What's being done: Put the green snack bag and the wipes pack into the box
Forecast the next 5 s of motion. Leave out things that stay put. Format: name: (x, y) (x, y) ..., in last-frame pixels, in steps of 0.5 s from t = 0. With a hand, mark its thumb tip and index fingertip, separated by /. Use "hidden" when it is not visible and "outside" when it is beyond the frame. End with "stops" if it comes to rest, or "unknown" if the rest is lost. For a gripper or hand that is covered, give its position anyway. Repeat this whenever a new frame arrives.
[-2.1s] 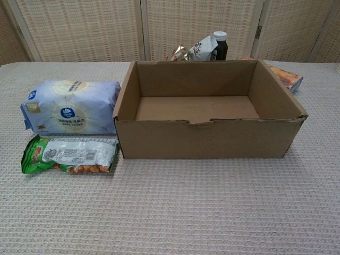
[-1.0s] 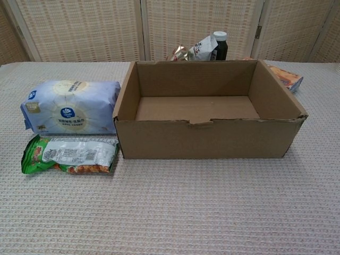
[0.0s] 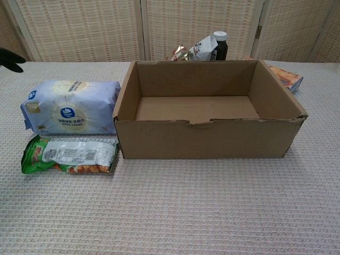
green snack bag: (70, 155) (70, 155) (70, 155) (70, 155) (69, 156) (65, 154) (54, 137) (55, 79) (117, 22) (187, 44) (201, 83)
left robot hand: (0, 114)/(25, 61) (25, 151)/(66, 94) (37, 171)/(76, 122) (48, 171)/(85, 125) (55, 168)/(84, 132) (55, 164)/(72, 140) (40, 147)/(55, 122) (36, 89)/(52, 61) (101, 32)/(114, 3) (175, 46)/(187, 9) (194, 61)/(213, 10)

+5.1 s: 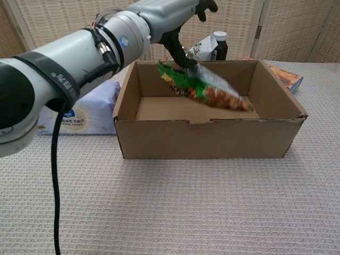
green snack bag: (203, 88) (185, 129) stops
light blue wipes pack: (72, 107) (72, 107) (72, 107) (72, 107) (72, 108) (72, 102) (75, 67) (105, 18) (177, 15) (201, 59) (192, 93)
left robot hand: (197, 63)/(217, 11) (146, 63)/(174, 14) (75, 85)/(107, 47) (64, 99)/(93, 66) (56, 111)/(82, 81) (56, 112)/(79, 79) (62, 75)/(80, 42) (86, 24)/(109, 0) (153, 23)/(179, 2) (171, 54)/(194, 4) (152, 45)/(181, 0)

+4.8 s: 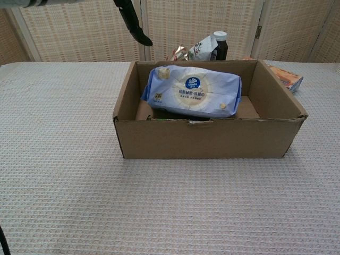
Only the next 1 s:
light blue wipes pack: (192, 91) (192, 97) (192, 98)

